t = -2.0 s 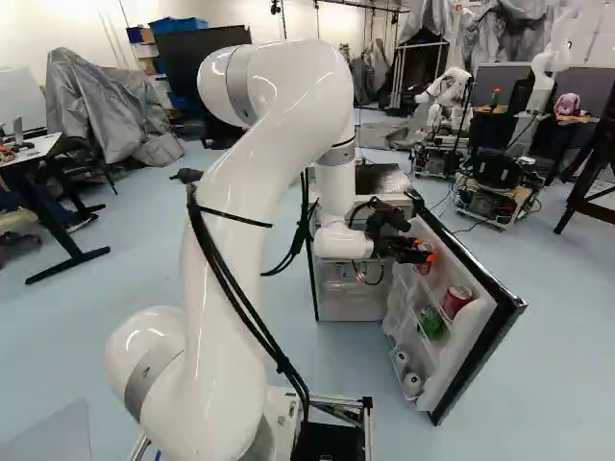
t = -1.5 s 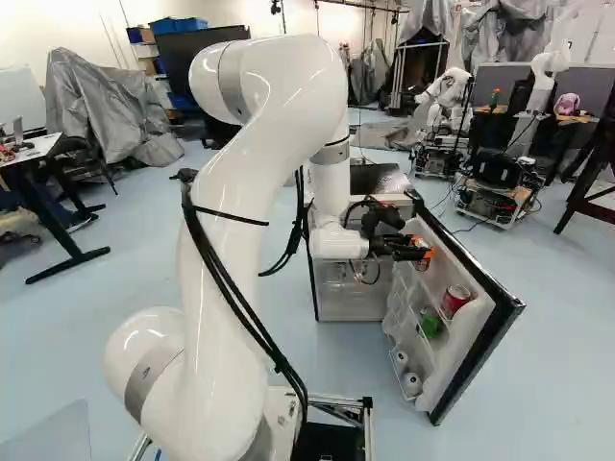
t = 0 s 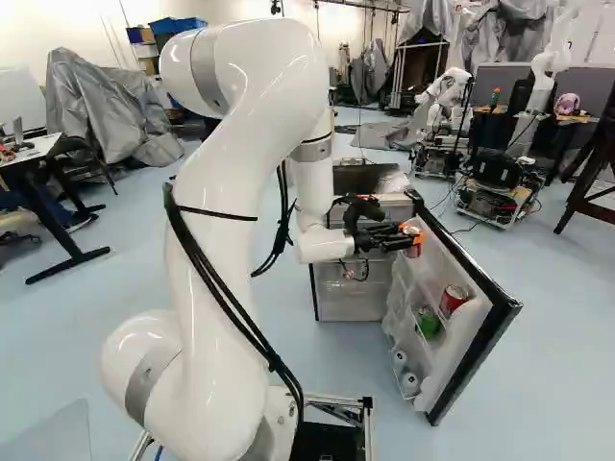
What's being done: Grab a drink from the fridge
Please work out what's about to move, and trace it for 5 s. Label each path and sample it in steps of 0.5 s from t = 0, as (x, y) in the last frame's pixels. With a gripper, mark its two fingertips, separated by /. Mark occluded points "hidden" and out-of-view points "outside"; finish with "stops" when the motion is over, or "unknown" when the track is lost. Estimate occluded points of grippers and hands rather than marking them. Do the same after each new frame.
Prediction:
red soda can: (412, 242) (400, 239) (385, 236) (366, 233) (344, 233) (327, 235) (324, 227) (324, 216) (327, 203) (331, 190) (333, 184)
robot gripper: (421, 239)/(407, 227) (409, 235)/(394, 224) (394, 231)/(379, 223) (376, 228)/(359, 222) (354, 228)/(336, 223) (337, 229)/(318, 226) (335, 220)/(314, 218) (336, 207)/(314, 206) (339, 194)/(317, 193) (341, 180)/(321, 179) (342, 174)/(322, 174)

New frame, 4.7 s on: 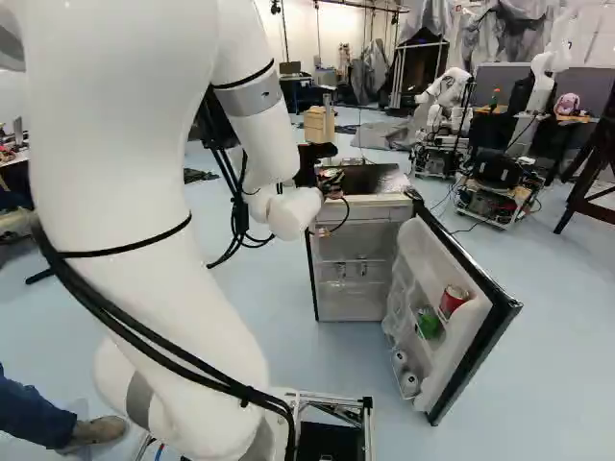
robot gripper: (342, 175)/(322, 174) (342, 174)/(322, 173) (343, 173)/(323, 173) (343, 174)/(323, 173) (344, 177)/(323, 176) (345, 176)/(322, 175) (348, 174)/(318, 173) (350, 174)/(316, 173) (351, 175)/(316, 174) (355, 176)/(320, 174) (362, 179)/(329, 174)

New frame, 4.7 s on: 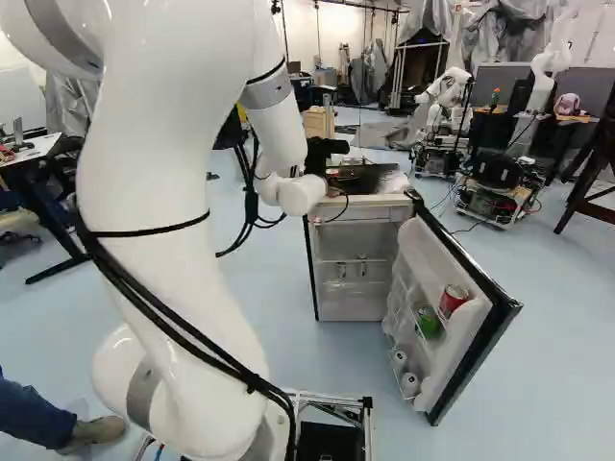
robot gripper: (357, 177)/(322, 174) (365, 181)/(334, 174) (384, 186)/(358, 175) (400, 201)/(382, 183) (416, 212)/(401, 192) (427, 218)/(413, 197) (438, 223)/(425, 202) (453, 228)/(437, 207) (468, 233)/(445, 210) (482, 240)/(453, 211) (494, 246)/(458, 212)

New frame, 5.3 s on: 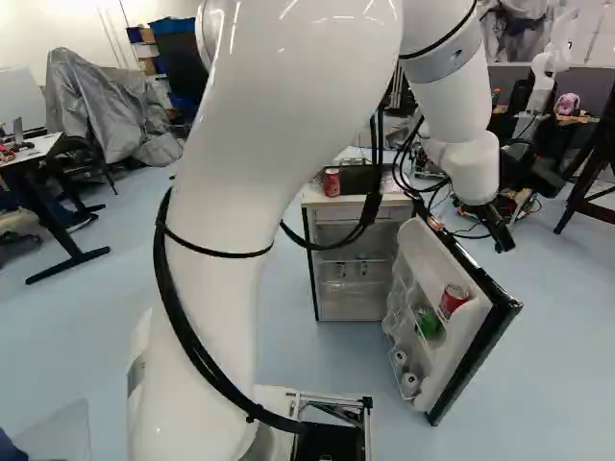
black mini fridge door: (448, 309) (448, 309) (448, 309) (448, 309) (448, 309) (447, 309) (434, 310) (406, 309) (386, 303) (375, 296) (371, 291)
robot gripper: (501, 251)/(461, 212) (505, 260)/(468, 221) (505, 269)/(470, 228) (501, 272)/(467, 230) (496, 275)/(462, 232) (490, 275)/(456, 233) (479, 275)/(447, 233) (468, 275)/(437, 233) (458, 274)/(427, 233) (446, 274)/(417, 233) (434, 273)/(405, 233)

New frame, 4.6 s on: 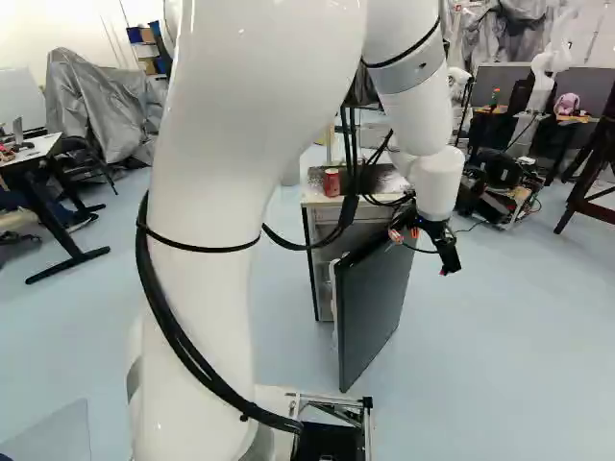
black mini fridge door: (374, 295) (370, 290) (368, 286) (367, 284) (365, 280) (364, 277) (363, 276) (363, 273) stops
robot gripper: (444, 274)/(414, 233) (432, 272)/(402, 233) (420, 271)/(391, 233) (408, 270)/(379, 233) (396, 269)/(366, 233) (383, 268)/(353, 234) (370, 267)/(340, 234) (358, 265)/(326, 234) (348, 263)/(316, 233) stops

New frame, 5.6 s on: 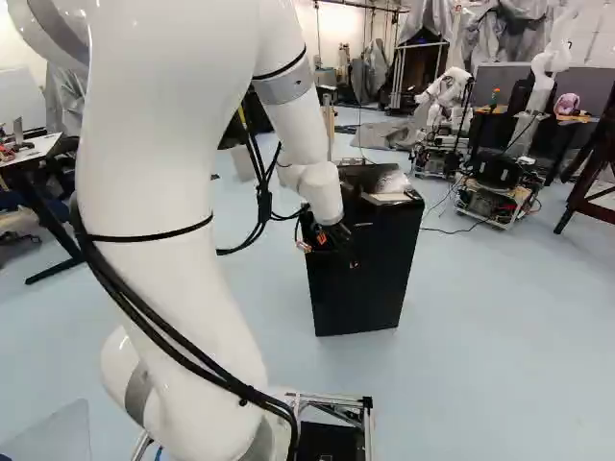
robot gripper: (353, 266)/(322, 239) (357, 258)/(325, 233) (357, 252)/(325, 229) (353, 248)/(323, 227) (349, 245)/(320, 225) (344, 243)/(317, 223) (340, 241)/(314, 222) (337, 240)/(313, 221) (332, 234)/(311, 215) (328, 228)/(308, 210) (324, 223)/(307, 206)

